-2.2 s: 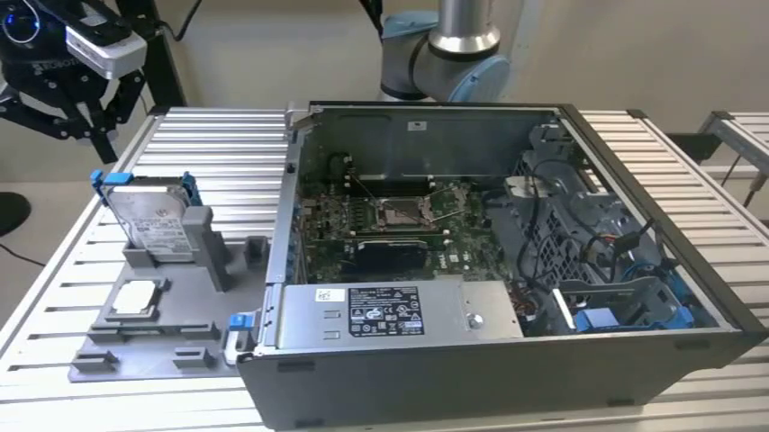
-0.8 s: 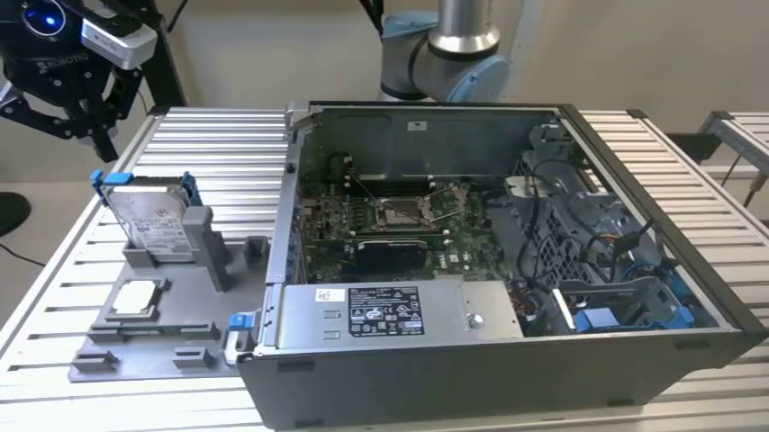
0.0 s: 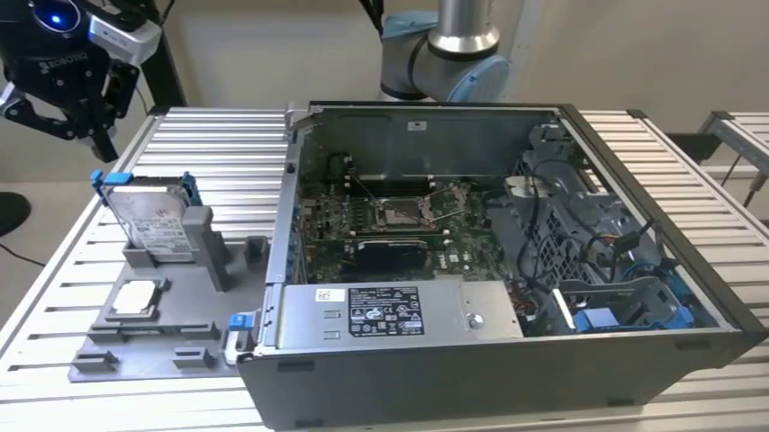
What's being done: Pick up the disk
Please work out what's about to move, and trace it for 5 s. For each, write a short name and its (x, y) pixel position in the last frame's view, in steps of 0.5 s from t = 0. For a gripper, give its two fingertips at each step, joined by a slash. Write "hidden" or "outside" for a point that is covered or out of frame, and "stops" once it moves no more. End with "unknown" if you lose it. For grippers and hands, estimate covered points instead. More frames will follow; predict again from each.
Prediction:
gripper: (110, 159)/(110, 159) (108, 160)/(108, 160) (108, 160)/(108, 160) (107, 160)/(107, 160) (107, 161)/(107, 161) (108, 163)/(108, 163) (109, 165)/(109, 165) (110, 166)/(110, 166) (111, 166)/(111, 166) (123, 134)/(86, 181) (123, 134)/(87, 181)

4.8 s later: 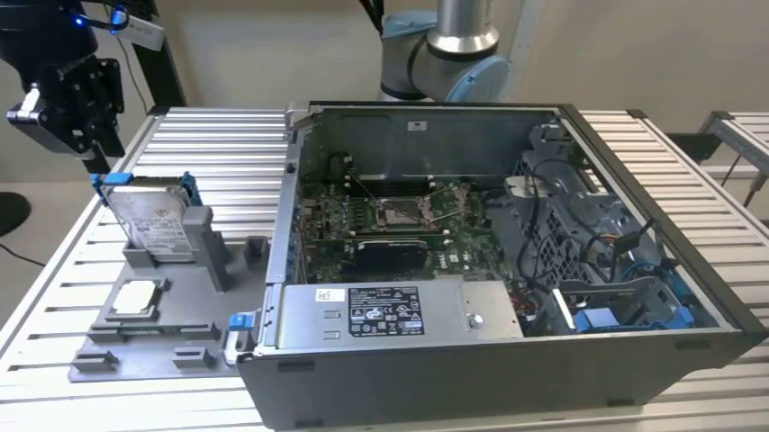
gripper: (123, 134)/(86, 181) (125, 135)/(88, 182) (130, 138)/(95, 185) (131, 143)/(99, 190) (133, 148)/(103, 194) (135, 152)/(107, 199) (136, 155)/(111, 201) (136, 156)/(113, 203) (137, 157)/(114, 204) (138, 159)/(115, 206) (137, 163)/(114, 210)

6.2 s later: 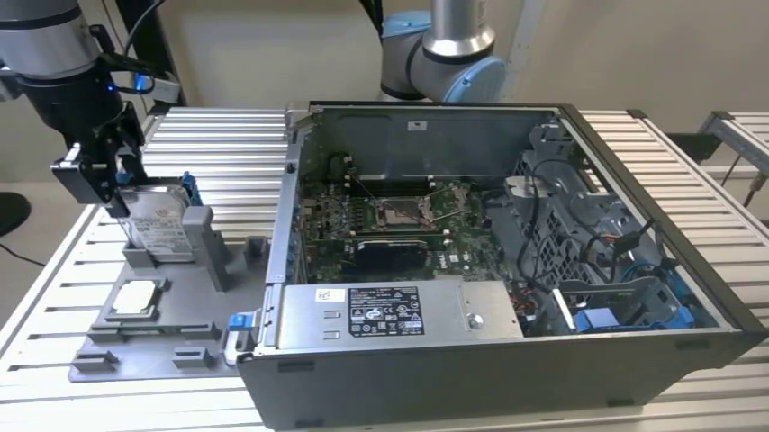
gripper: (140, 174)/(118, 220) (141, 176)/(119, 223) (142, 177)/(121, 224) (143, 178)/(122, 225) (144, 179)/(123, 225) (144, 181)/(124, 227) (144, 181)/(124, 228) (138, 210)/(138, 210) stops

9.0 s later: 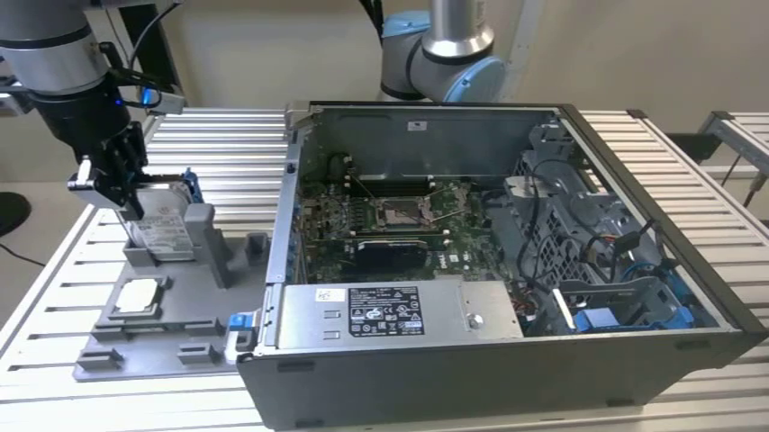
hard disk in blue caddy: (160, 217) (159, 215) (154, 205) (149, 193) (144, 180) (139, 167) (133, 151) (127, 133) (120, 116) (114, 103) (108, 90)
gripper: (140, 213)/(140, 213) (139, 210)/(139, 210) (133, 199)/(133, 199) (126, 185)/(126, 185) (118, 171)/(118, 171) (110, 155)/(110, 155) (102, 138)/(102, 138) (92, 120)/(92, 120) (82, 100)/(82, 100) (71, 79)/(71, 79) (59, 56)/(59, 56)

